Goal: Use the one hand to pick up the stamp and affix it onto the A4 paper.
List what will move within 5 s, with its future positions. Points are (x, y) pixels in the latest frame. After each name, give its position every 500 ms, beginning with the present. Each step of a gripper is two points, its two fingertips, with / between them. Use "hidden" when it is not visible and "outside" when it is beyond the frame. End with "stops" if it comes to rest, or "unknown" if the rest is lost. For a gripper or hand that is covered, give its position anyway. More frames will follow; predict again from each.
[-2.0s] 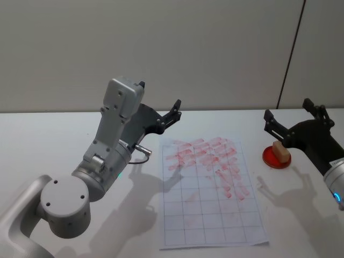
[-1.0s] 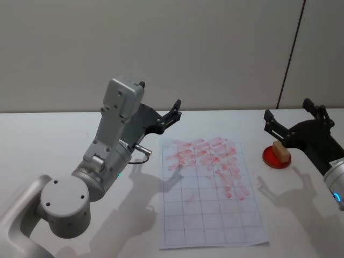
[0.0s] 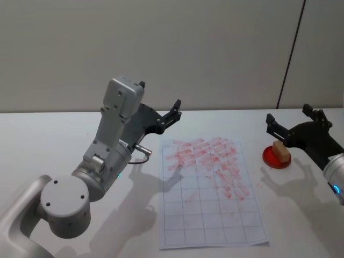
wooden stamp: (281, 152) (281, 152) (281, 152) (281, 152) (281, 152) (279, 153) (281, 154) (281, 142) (269, 131) (244, 140) (222, 160)
robot's right gripper: (268, 119)/(302, 109) (268, 131)/(300, 122) (269, 142)/(300, 134) (268, 149)/(297, 140) (270, 150)/(286, 145) (274, 151)/(281, 149) (276, 155)/(283, 153) (278, 146)/(285, 144) (265, 123)/(272, 120) (235, 142)/(242, 139) (214, 162)/(220, 158)

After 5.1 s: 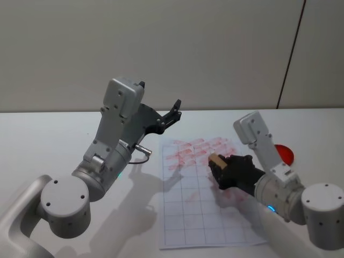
wooden stamp: (218, 164) (213, 174) (212, 174) (212, 175) (212, 169) (223, 153) (253, 133) (273, 125) (278, 136) (282, 145) (281, 149)
robot's right gripper: (212, 166)/(218, 161) (208, 174)/(213, 170) (207, 177)/(213, 172) (207, 180)/(213, 176) (206, 176)/(212, 172) (210, 142)/(216, 138) (240, 119)/(248, 115) (275, 127)/(282, 124) (280, 138)/(287, 136) (275, 145)/(284, 142) (267, 140)/(291, 133)

